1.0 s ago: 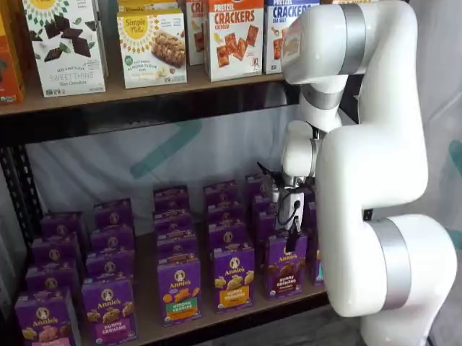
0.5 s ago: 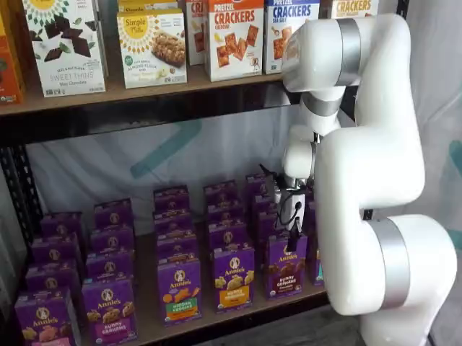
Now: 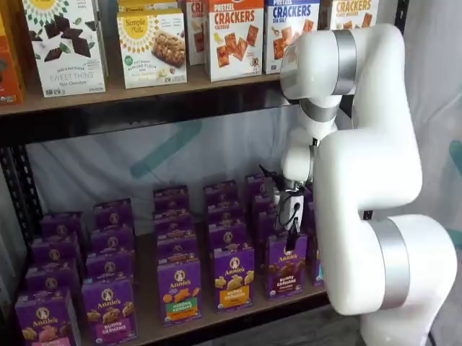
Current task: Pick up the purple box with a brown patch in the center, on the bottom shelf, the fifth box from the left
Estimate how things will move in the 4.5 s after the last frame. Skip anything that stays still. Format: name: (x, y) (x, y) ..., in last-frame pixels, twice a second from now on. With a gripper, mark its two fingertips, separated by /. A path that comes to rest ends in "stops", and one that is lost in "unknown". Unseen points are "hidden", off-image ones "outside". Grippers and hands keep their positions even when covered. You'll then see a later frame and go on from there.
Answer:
robot gripper: (290, 251)/(282, 236) (290, 254)/(282, 241) (289, 259)/(282, 246) (288, 263)/(281, 249) (288, 263)/(281, 250) (287, 263)/(282, 253) (286, 263)/(283, 255) stops

